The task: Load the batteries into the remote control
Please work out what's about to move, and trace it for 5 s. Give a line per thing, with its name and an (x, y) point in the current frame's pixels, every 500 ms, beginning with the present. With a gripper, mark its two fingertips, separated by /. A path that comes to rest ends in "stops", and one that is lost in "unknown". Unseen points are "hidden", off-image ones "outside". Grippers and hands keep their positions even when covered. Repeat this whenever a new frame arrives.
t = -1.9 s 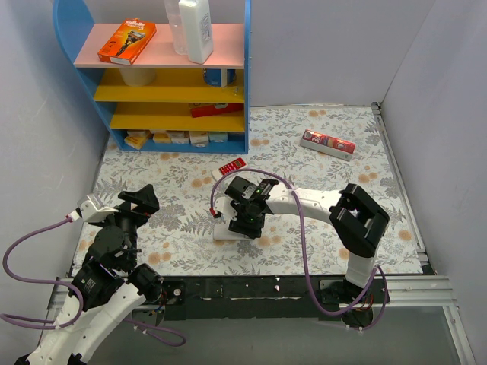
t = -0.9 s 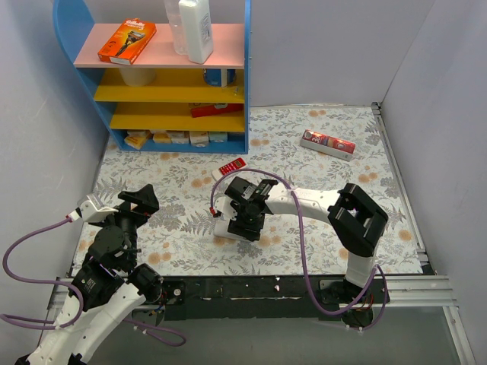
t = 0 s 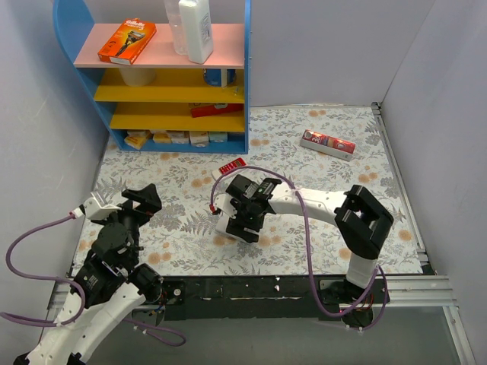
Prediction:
white battery cover: hidden (252, 235) (253, 234) (255, 234) (257, 232) (258, 231) (259, 231) (259, 230) stops
robot's left gripper: (130, 199)/(152, 183) (172, 202)/(198, 193) (205, 217)/(228, 212) (217, 228)/(232, 223) (220, 236)/(232, 231) (222, 239)/(233, 234) (225, 242)/(235, 237) stops
robot's right gripper: (248, 241)/(252, 222) (262, 216)/(278, 202) (268, 232)/(287, 228) (265, 232)/(281, 230) (257, 223)/(271, 221) (256, 227)/(268, 225) (258, 230)/(266, 229) (261, 230)/(265, 229) (262, 230)/(266, 230) stops

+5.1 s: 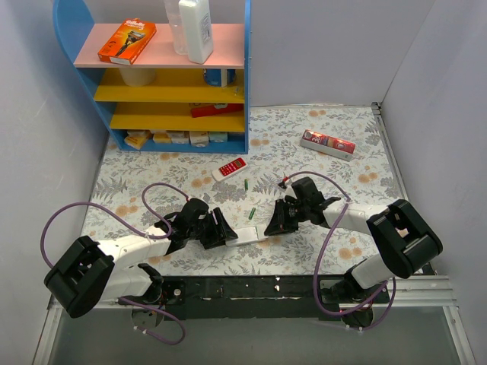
robot's right gripper: (265, 233)/(267, 233) (266, 233)/(268, 234) (267, 232)/(273, 233) (267, 231)/(273, 232) (264, 230)/(271, 229) (262, 231)/(267, 231) (262, 232)/(267, 231) (263, 235)/(269, 233) (262, 236)/(269, 234) (261, 228)/(267, 224) (259, 227)/(264, 221)

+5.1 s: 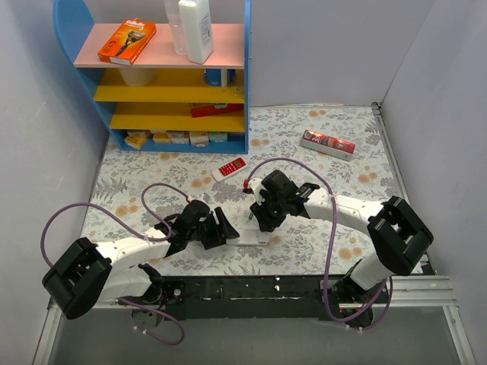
robot's right gripper: (260, 229)/(265, 223) (259, 236)/(264, 230) (258, 234)/(263, 229) (259, 232)/(265, 228) (262, 233)/(269, 230) (265, 230)/(279, 227) (262, 237)/(272, 236) (263, 239)/(269, 239) (264, 244)/(269, 244) (260, 241)/(265, 241) (262, 238)/(266, 238)

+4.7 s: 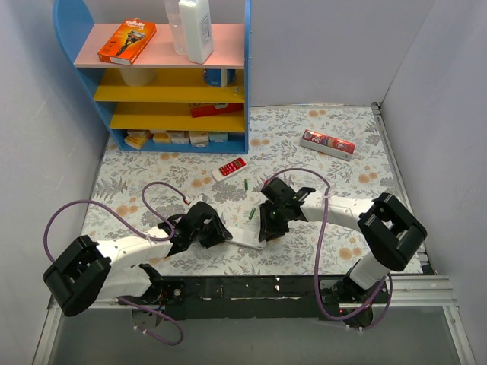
white remote control: (246, 237) (247, 236) (247, 233) stops
white battery cover: (260, 241) (261, 240) (261, 236) (259, 224) (258, 221) (263, 222) (271, 220) (275, 218) stops
green battery: (252, 214) (252, 214) (252, 214) (249, 209) (244, 205) stops
robot's left gripper: (225, 240)/(232, 237) (228, 236)/(234, 233) (228, 235)/(234, 232) (228, 236)/(241, 228) (228, 241)/(243, 232) (229, 241)/(241, 234) (228, 241)/(243, 233) (214, 240)/(234, 229) (206, 234)/(229, 225) (190, 203)/(217, 196) (173, 201)/(202, 195)
robot's right gripper: (259, 239)/(264, 239) (262, 239)/(267, 240) (262, 238)/(267, 239) (257, 214)/(261, 214) (257, 215)/(260, 214) (262, 222)/(262, 222) (267, 219)/(267, 218) (272, 216)/(285, 210) (271, 216)/(284, 208) (270, 211)/(283, 199) (269, 215)/(283, 208)

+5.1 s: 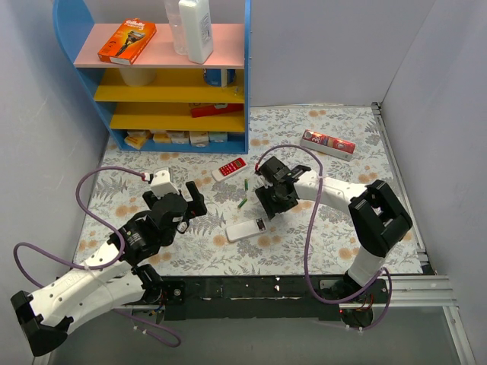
white battery cover: (275, 218) (275, 218) (275, 218) (273, 217) (267, 223) (264, 226) stops
robot's left gripper: (173, 201)/(202, 195) (172, 201)/(201, 195) (171, 201)/(200, 194) (171, 201)/(199, 194) (184, 207)/(211, 199) (205, 229)/(226, 221) (213, 233)/(231, 226) (218, 234)/(232, 228) (220, 236)/(232, 231) stops
robot's right gripper: (269, 217)/(283, 210) (270, 222)/(283, 215) (272, 220)/(281, 216) (271, 218)/(280, 214) (263, 224)/(272, 221) (261, 226)/(270, 223) stops

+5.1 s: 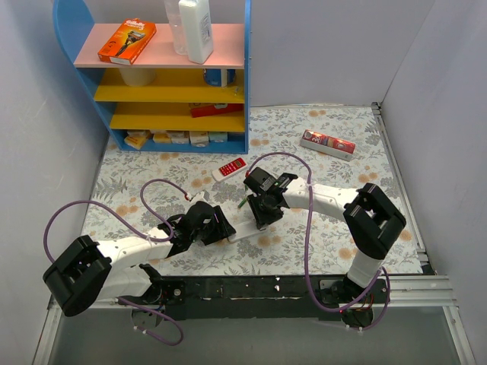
robot's right gripper: (259, 226)/(268, 223) (260, 226)/(268, 223) (260, 227)/(268, 224) (259, 227)/(269, 224) (259, 228)/(269, 223) (258, 228)/(269, 223) (257, 225)/(268, 221) (260, 215)/(269, 213) (260, 211)/(267, 210) (261, 220)/(268, 219) (260, 224)/(267, 223)

